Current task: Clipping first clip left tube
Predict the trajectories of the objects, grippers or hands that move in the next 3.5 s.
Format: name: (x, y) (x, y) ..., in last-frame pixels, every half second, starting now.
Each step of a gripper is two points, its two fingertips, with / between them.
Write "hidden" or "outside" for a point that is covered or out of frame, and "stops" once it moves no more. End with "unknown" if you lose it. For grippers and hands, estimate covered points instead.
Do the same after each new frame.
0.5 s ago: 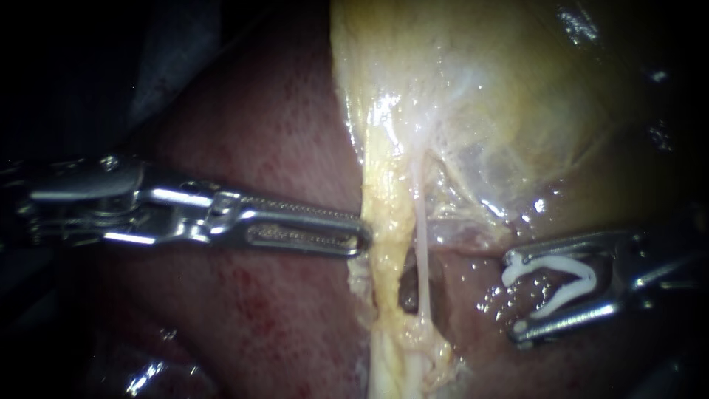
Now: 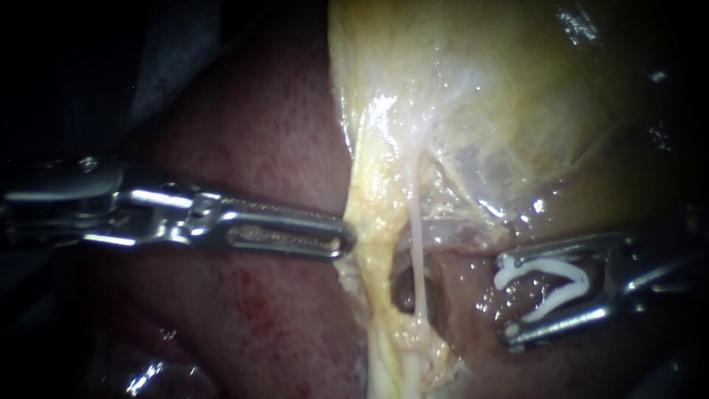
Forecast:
white surgical clip: (541, 296) (490, 308) (439, 319) (408, 318) (388, 331) (369, 338) stops
thick yellowish tube: (377, 265) (364, 271) (352, 277) (352, 279) stops
left gripper: (349, 227)/(349, 247) (335, 243)/(335, 263) (321, 258)/(321, 279) (325, 263)/(323, 284) stops
right gripper: (497, 264)/(503, 344) (451, 278)/(449, 354) (405, 292)/(395, 365) (376, 290)/(364, 358) (368, 305)/(345, 374) (347, 315)/(328, 377) (334, 329)/(326, 359) (332, 331)/(329, 350)

